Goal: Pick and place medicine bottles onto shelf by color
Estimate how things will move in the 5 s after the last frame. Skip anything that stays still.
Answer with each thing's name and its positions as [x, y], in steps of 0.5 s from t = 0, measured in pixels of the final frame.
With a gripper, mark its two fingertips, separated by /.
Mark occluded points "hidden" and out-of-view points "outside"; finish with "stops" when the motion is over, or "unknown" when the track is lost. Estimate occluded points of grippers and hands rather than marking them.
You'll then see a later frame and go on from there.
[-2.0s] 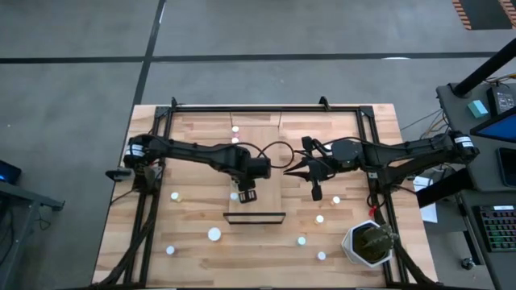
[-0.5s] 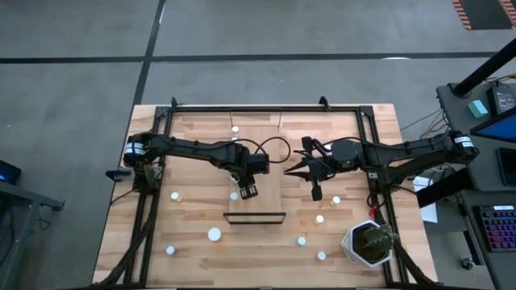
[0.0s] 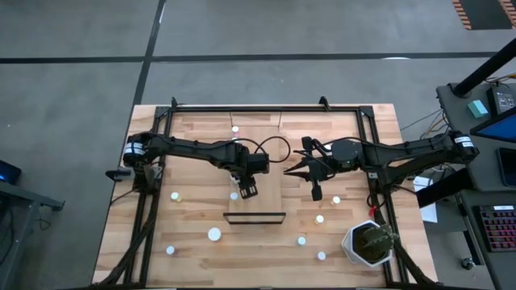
robot's left gripper: [247, 173]/[249, 181] [243, 170]/[245, 179] [244, 190]/[242, 201] [226, 177]/[224, 188] [221, 174]/[220, 186] [223, 175]/[222, 187] [223, 175]/[222, 187] [222, 177]/[220, 189] [221, 213]/[219, 223] [199, 253]/[201, 263] [201, 239]/[206, 253]
robot's right gripper: [283, 173]/[283, 173] [282, 171]/[282, 171] [268, 161]/[268, 161] [255, 166]/[255, 166] [250, 173]/[250, 173] [249, 176]/[249, 176] [249, 175]/[249, 175] [251, 167]/[251, 167] [262, 184]/[262, 184] stops

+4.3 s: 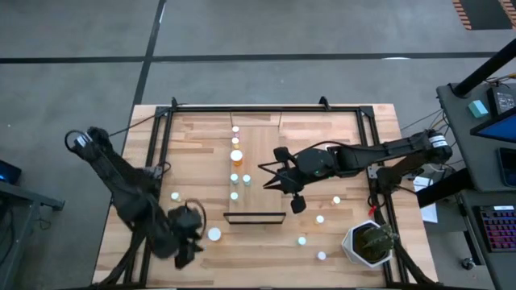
large orange bottle: [214, 234] [214, 234] [214, 234] [215, 235] [216, 249] [216, 262] [218, 261] [220, 260] [221, 259] stops
robot's left gripper: [201, 241]/[202, 251] [200, 250]/[204, 261] [206, 231]/[213, 245] [213, 229]/[220, 241] [218, 247]/[220, 256] [218, 261]/[218, 271] [220, 257]/[221, 268] [225, 253]/[225, 264] [226, 253]/[227, 263] [225, 251]/[226, 265] [223, 243]/[224, 262]
robot's right gripper: [263, 187]/[263, 187] [263, 187]/[263, 187] [263, 187]/[263, 187] [263, 188]/[263, 188] [264, 195]/[264, 195] [262, 242]/[258, 232] [239, 261]/[231, 242] [229, 262]/[223, 245] [227, 264]/[221, 248] [227, 262]/[222, 251] [227, 259]/[223, 249]

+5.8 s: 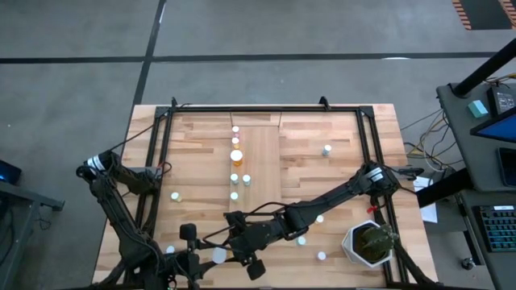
large orange bottle: [223, 255] [222, 253] [221, 251] [224, 232] [231, 193] [241, 163] [254, 154] [253, 155] stops
robot's left gripper: [224, 245]/[225, 256] [224, 242]/[225, 253] [224, 240]/[226, 255] [218, 233]/[220, 252] [209, 214]/[211, 231] [209, 202]/[213, 219] [209, 200]/[212, 217] stops
robot's right gripper: [224, 259]/[220, 248] [223, 257]/[219, 244] [220, 253]/[218, 245] [226, 238]/[224, 230] [228, 195]/[227, 187] [243, 153]/[243, 146] [256, 153]/[255, 147] [254, 157]/[254, 151] stops

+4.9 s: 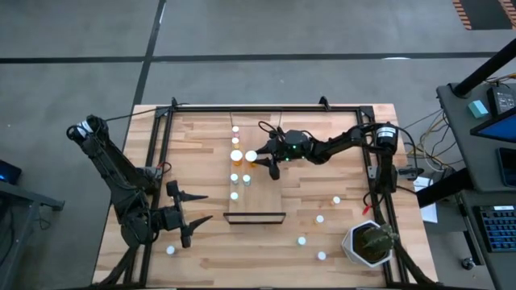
robot's left gripper: [208, 198]/[212, 215] [208, 197]/[212, 215] [208, 197]/[212, 215] [207, 194]/[212, 211] [218, 185]/[221, 203] [168, 188]/[181, 194] [166, 193]/[178, 199] [170, 194]/[178, 198] [174, 198]/[178, 200] [190, 202]/[193, 206] [231, 179]/[232, 184]
robot's right gripper: [252, 160]/[253, 154] [252, 161]/[253, 152] [253, 162]/[253, 153] [257, 160]/[257, 151] [269, 163]/[269, 152] [274, 166]/[273, 154] stops

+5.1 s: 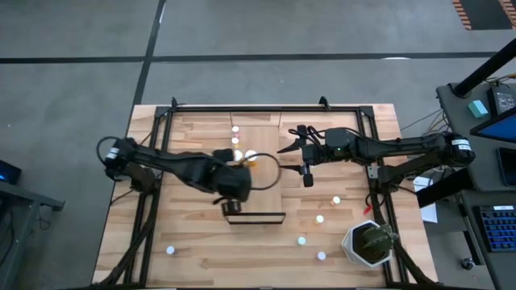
robot's left gripper: [240, 179]/[241, 185] [253, 188]/[253, 193] [252, 184]/[252, 189] [247, 196]/[247, 202] [244, 204]/[244, 210] [257, 234]/[256, 241] [251, 258]/[253, 263] [255, 255]/[255, 255] [259, 244]/[259, 245] [254, 239]/[261, 245] [253, 237]/[261, 244]
robot's right gripper: [278, 166]/[277, 154] [281, 166]/[280, 154] [281, 166]/[280, 154] [281, 166]/[280, 154] [285, 164]/[284, 152] [300, 187]/[295, 173] [314, 209]/[309, 194] [314, 215]/[309, 200] stops

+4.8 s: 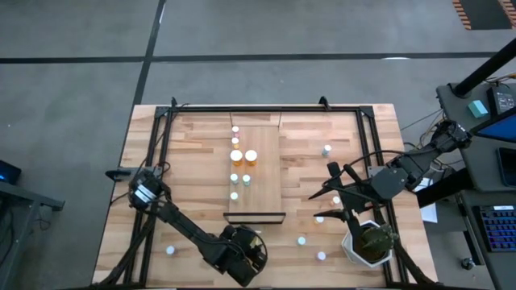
small yellow bottle: hidden [257, 239] [258, 242] [267, 259] [257, 234] [247, 209] [244, 200] [244, 201] [248, 198] [259, 189] [262, 184]
robot's left gripper: [253, 238]/[261, 245] [253, 239]/[259, 244] [254, 244]/[257, 247] [264, 257]/[265, 263] [257, 240]/[257, 246] [243, 200]/[244, 205] [241, 199]/[242, 204] [241, 198]/[242, 204] [241, 195]/[242, 207] [230, 186]/[232, 200] [223, 180]/[225, 194]
robot's right gripper: [313, 215]/[308, 201] [313, 215]/[308, 201] [313, 215]/[308, 201] [308, 219]/[303, 205] [292, 226]/[288, 211] [266, 208]/[265, 193] [245, 209]/[244, 194] [242, 207]/[242, 197] [245, 206]/[244, 198] [255, 189]/[255, 182] [260, 180]/[262, 175]

